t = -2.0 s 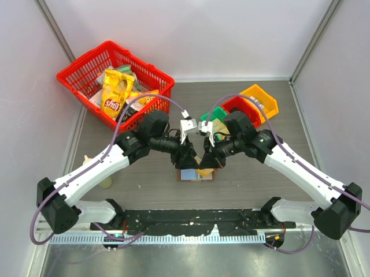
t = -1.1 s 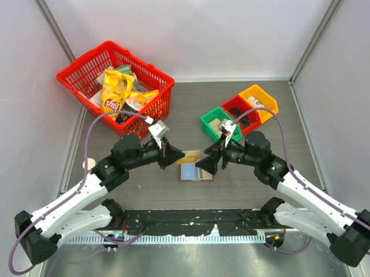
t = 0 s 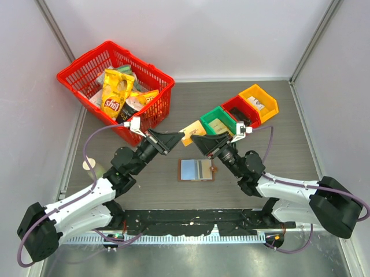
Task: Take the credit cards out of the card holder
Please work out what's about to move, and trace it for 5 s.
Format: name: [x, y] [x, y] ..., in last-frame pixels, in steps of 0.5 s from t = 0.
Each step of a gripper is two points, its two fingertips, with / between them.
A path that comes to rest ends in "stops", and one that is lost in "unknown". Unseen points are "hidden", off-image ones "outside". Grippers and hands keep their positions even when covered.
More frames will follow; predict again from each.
gold credit card: [193, 133] [204, 126] [230, 118] [223, 127] [220, 128] stops
gold credit card: [205, 170] [205, 170] [205, 170] [205, 170] [205, 170] [205, 170] [205, 170] [204, 170] [202, 170] [197, 172] [186, 174]
robot's left gripper: [183, 133]/[183, 133] [173, 136]/[182, 135] [146, 133]/[165, 135] [146, 141]/[164, 145] [151, 142]/[168, 146] [169, 153]/[184, 154] [184, 164]/[195, 165] [186, 172]/[193, 172] [185, 175]/[188, 174] [183, 176]/[187, 175] [170, 173]/[175, 171]
robot's right gripper: [192, 135]/[193, 134] [205, 128]/[205, 128] [231, 120]/[231, 120] [222, 133]/[222, 133] [227, 130]/[236, 134] [207, 146]/[215, 146] [203, 161]/[211, 160] [201, 164]/[209, 163] [195, 166]/[202, 164] [187, 169]/[194, 166] [179, 176]/[186, 173]

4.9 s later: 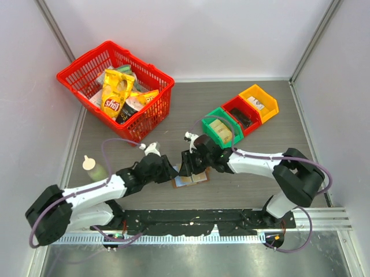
gold credit card: [186, 174] [184, 175] [184, 175] [184, 174] [186, 173] [189, 172] [192, 172] [193, 173] [195, 174] [201, 171] [208, 161]
robot's left gripper: [172, 174]/[178, 173] [175, 171]/[179, 169] [178, 174]/[178, 174] [177, 176]/[177, 176] [178, 176]/[178, 176] [180, 175]/[180, 175] [180, 175]/[180, 175] [180, 175]/[181, 175] [187, 174]/[187, 174] [187, 173]/[187, 173] [176, 171]/[185, 169]
robot's right gripper: [180, 175]/[186, 172] [184, 170]/[190, 168] [184, 171]/[190, 171] [183, 170]/[186, 171] [178, 173]/[180, 174] [186, 173]/[187, 173] [191, 173]/[192, 173] [195, 174]/[195, 174] [196, 175]/[196, 175] [203, 172]/[203, 172] [211, 164]/[211, 164]

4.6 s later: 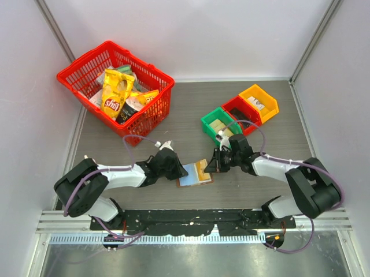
gold credit card: [203, 170] [209, 159] [212, 154] [210, 154] [208, 158] [206, 162] [207, 167] [204, 170] [192, 157] [184, 141] [183, 136]
robot's left gripper: [186, 173]/[186, 173] [168, 162]/[184, 160] [157, 150]/[175, 158] [178, 138]/[191, 155] [186, 149]/[195, 167] [194, 152]/[199, 171] [201, 160]/[202, 170] [202, 169]/[202, 169] [191, 159]/[191, 159] [175, 140]/[175, 140] [175, 136]/[175, 136]
robot's right gripper: [206, 171]/[206, 171] [211, 160]/[211, 160] [214, 155]/[214, 155] [212, 152]/[212, 152] [211, 158]/[211, 158] [209, 162]/[209, 162] [207, 167]/[207, 167] [207, 170]/[207, 170] [202, 166]/[208, 151] [194, 154]/[200, 150] [185, 144]/[188, 141]

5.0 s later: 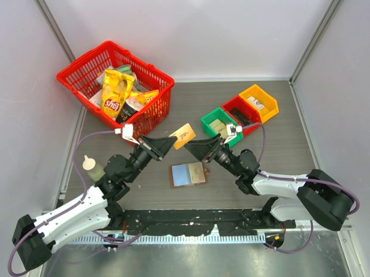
gold credit card: [183, 136] [184, 137] [210, 124] [228, 120] [225, 129] [222, 130] stops
robot's left gripper: [175, 136]/[175, 136] [176, 137]/[176, 137] [152, 139]/[166, 139] [132, 145]/[152, 146] [134, 148]/[153, 150] [139, 150]/[156, 153] [154, 157]/[169, 156] [164, 164]/[179, 162] [173, 169]/[185, 169] [178, 173]/[184, 173] [178, 174]/[182, 174]
robot's right gripper: [185, 144]/[188, 141] [185, 138]/[185, 137] [210, 125]/[210, 125] [233, 118]/[233, 118] [225, 130]/[225, 130] [229, 131]/[237, 133] [211, 141]/[221, 140] [192, 164]/[201, 162] [194, 167]/[203, 165] [194, 169]/[202, 167] [191, 170]/[196, 168]

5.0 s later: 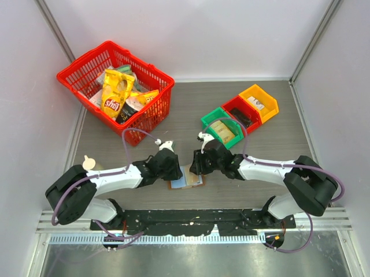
gold card with black stripe: [192, 175] [187, 178] [190, 178] [190, 178] [194, 178] [194, 179] [194, 179] [191, 179] [183, 180] [180, 181] [180, 181]
robot's left gripper: [178, 174]/[182, 174] [176, 175]/[180, 175] [171, 173]/[176, 173] [162, 178]/[172, 178] [166, 178]/[171, 178] [167, 178]/[171, 178] [167, 179]/[171, 178] [167, 179]/[171, 179] [167, 179]/[171, 179] [163, 172]/[170, 171] [174, 178]/[177, 178]
robot's right gripper: [190, 170]/[196, 168] [186, 172]/[191, 170] [188, 169]/[197, 167] [187, 172]/[196, 170] [186, 173]/[193, 170] [191, 172]/[199, 169] [191, 173]/[198, 171] [190, 173]/[195, 171] [176, 175]/[181, 173] [178, 173]/[184, 171] [182, 176]/[187, 176]

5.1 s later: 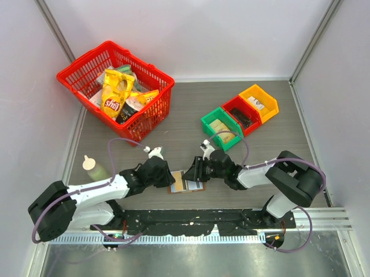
gold card with black stripe: [180, 181] [181, 180] [180, 180] [180, 179] [182, 180] [183, 180] [184, 180] [192, 176] [200, 162] [204, 157] [206, 156]
robot's left gripper: [172, 180]/[174, 180] [173, 180]/[174, 180] [173, 180]/[173, 180] [173, 180]/[173, 180] [172, 180]/[172, 180] [174, 178]/[176, 177] [177, 179]/[177, 179] [176, 178]/[176, 178] [169, 162]/[183, 164] [187, 157]/[200, 175] [203, 161]/[207, 169]
robot's right gripper: [183, 177]/[187, 177] [182, 179]/[186, 179] [180, 177]/[183, 178] [181, 178]/[182, 178] [185, 179]/[186, 179] [186, 179]/[186, 179] [187, 180]/[187, 180] [195, 176]/[195, 176] [203, 158]/[203, 158] [207, 158]/[207, 158] [208, 156]/[208, 156]

